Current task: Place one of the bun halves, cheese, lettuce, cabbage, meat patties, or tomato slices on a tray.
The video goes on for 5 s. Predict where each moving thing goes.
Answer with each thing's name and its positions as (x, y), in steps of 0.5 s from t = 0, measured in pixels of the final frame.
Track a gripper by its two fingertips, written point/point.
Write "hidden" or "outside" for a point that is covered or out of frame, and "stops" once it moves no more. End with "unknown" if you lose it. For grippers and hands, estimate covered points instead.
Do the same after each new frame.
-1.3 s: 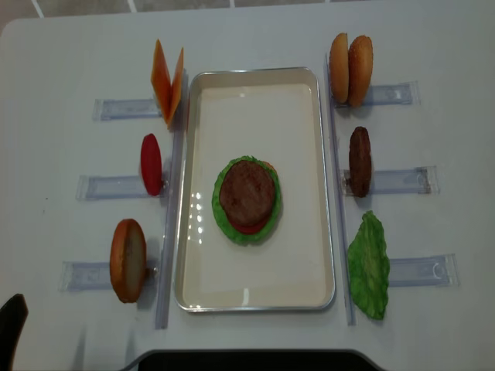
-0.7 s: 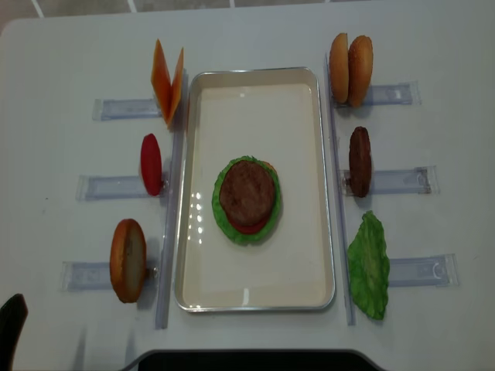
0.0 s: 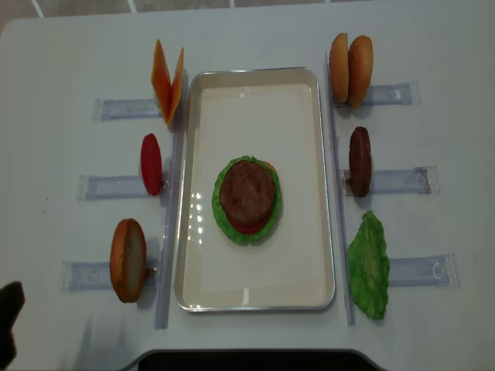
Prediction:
orange cheese slice: (176, 88) (176, 88) (176, 88) (176, 88) (176, 88) (176, 98) (177, 111) (190, 125) (248, 141) (255, 167) (251, 177)
black robot gripper: (0, 282)/(19, 282) (65, 160)/(88, 158) (130, 37)/(157, 34) (161, 31)/(189, 26) (165, 62)/(193, 58) (168, 84)/(189, 80) (174, 104)/(186, 100) (190, 124)/(194, 119) (247, 144)/(250, 137) (255, 173)/(256, 164) (250, 184)/(252, 176)

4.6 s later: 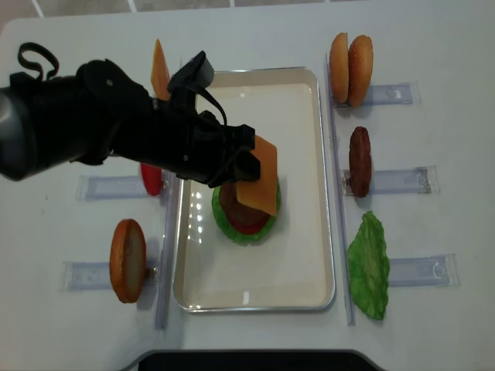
orange cheese slice: (257, 172) (250, 178) (250, 181) (247, 188) (245, 190) stops
black robot gripper: (257, 179)/(258, 170) (249, 185)/(251, 177) (248, 188)/(250, 180) (250, 188)/(245, 184) (152, 162)/(163, 159) (55, 136)/(82, 134) (5, 173)/(39, 172) (7, 278)/(39, 277) (0, 287)/(32, 284) (0, 298)/(13, 294) (0, 298)/(9, 294)

